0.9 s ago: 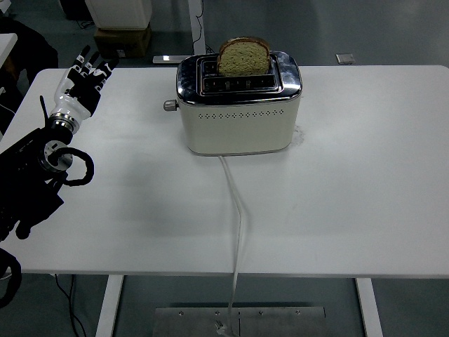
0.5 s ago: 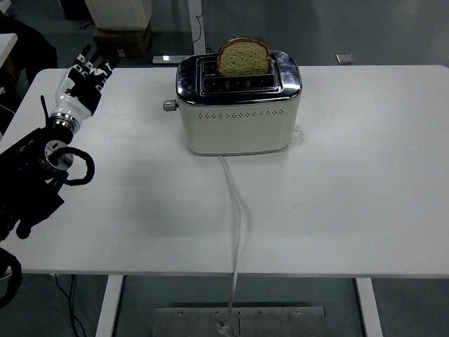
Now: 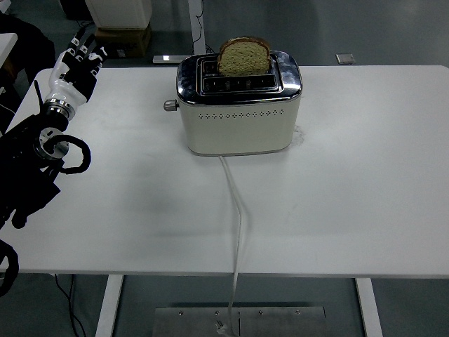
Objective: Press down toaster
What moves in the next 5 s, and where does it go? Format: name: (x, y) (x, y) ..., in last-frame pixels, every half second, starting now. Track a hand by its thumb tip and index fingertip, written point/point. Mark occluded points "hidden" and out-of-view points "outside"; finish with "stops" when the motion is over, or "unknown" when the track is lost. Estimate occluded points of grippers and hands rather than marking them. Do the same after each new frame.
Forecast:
left robot hand: (107, 44)/(83, 28) (129, 65)/(100, 43) (131, 85)/(106, 51) (113, 94)/(94, 47) (130, 118)/(130, 60) (134, 139)/(146, 81) (128, 148)/(149, 92) (134, 150)/(157, 94) (140, 155)/(163, 101) (146, 161)/(169, 108) (149, 167)/(170, 116)

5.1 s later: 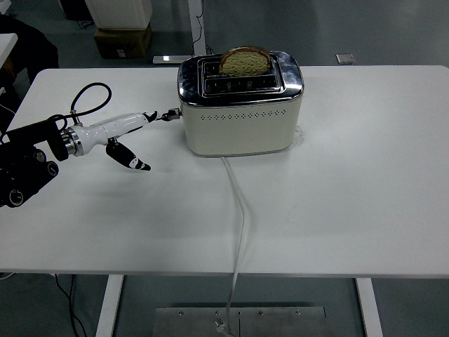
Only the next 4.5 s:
silver toaster lever: (174, 114) (175, 119) (175, 121) (175, 123) (174, 117) (171, 107) stops
slice of bread: (245, 70) (245, 76) (245, 79) (245, 79) (245, 76) (243, 62) stops
left robot hand: (150, 168)/(170, 118) (154, 173)/(175, 127) (153, 176)/(172, 128) (152, 180)/(170, 130) (147, 184)/(165, 132) (143, 177)/(158, 123) (121, 130)/(116, 73) (107, 95)/(79, 45) (114, 74)/(78, 43) (123, 77)/(87, 55)

